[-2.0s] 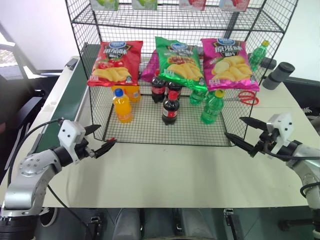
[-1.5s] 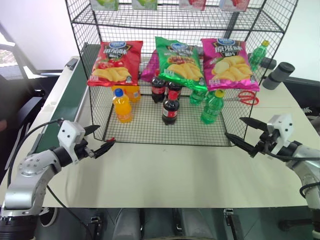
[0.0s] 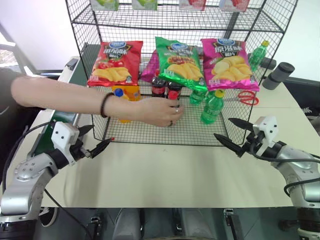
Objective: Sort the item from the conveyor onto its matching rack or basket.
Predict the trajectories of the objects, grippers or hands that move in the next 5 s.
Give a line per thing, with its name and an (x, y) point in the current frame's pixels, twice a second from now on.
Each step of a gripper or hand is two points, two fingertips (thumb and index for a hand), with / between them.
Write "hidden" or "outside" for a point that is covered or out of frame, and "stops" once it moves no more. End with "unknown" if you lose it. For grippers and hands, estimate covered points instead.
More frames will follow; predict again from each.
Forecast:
cola bottle with red cap: (170, 108) (169, 106) (106, 89) (39, 28) (79, 45) (77, 50) (72, 55) (69, 62) (65, 70) (60, 79) (54, 89)
left gripper: (94, 125)/(112, 139) (93, 125)/(110, 139) (91, 123)/(109, 135) (75, 118)/(96, 127) (38, 117)/(65, 117) (40, 120)/(66, 118) (42, 121)/(68, 120) (41, 122)/(67, 120) (40, 123)/(66, 121) stops
right gripper: (229, 119)/(214, 134) (229, 119)/(214, 134) (225, 119)/(211, 134) (210, 115)/(196, 130) (187, 111)/(173, 127) (186, 110)/(171, 125) (183, 115)/(168, 130) (180, 115)/(167, 131) (178, 115)/(164, 130) (176, 113)/(162, 129) (176, 114)/(162, 129)
human hand: (174, 101)/(182, 104) (169, 92)/(176, 94) (90, 77)/(102, 67) (22, 18)/(35, 11) (68, 31)/(77, 29) (69, 36)/(74, 34) outside outside outside outside (34, 91)/(39, 94)

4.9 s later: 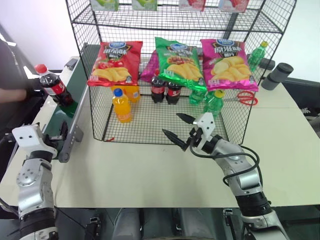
cola bottle with red cap: (55, 86) (49, 98) (42, 112) (32, 104) (21, 96) (110, 119) (151, 127) (157, 131) (163, 124) (166, 117) (166, 114)
left gripper: (39, 122)/(65, 121) (38, 123)/(63, 122) (37, 124)/(62, 122) (33, 111)/(56, 113) (30, 98)/(50, 104) (109, 125)/(125, 136) (149, 128)/(159, 148) (154, 131)/(164, 151) (143, 132)/(151, 152) (116, 125)/(131, 139) (112, 122)/(128, 136)
right gripper: (176, 113)/(162, 129) (175, 114)/(161, 130) (173, 115)/(159, 131) (171, 115)/(158, 133) (170, 116)/(158, 134) (166, 121)/(158, 139) (158, 121)/(150, 139) (160, 125)/(150, 140) (164, 118)/(155, 132) (171, 112)/(160, 124) (174, 108)/(161, 120)
human hand: (33, 91)/(38, 94) (36, 89)/(41, 92) (37, 87)/(39, 91) (36, 86)/(39, 90) (35, 86)/(38, 89) (31, 90)/(33, 94) (32, 89)/(34, 93) (38, 84)/(41, 89) (37, 87)/(39, 91) outside outside

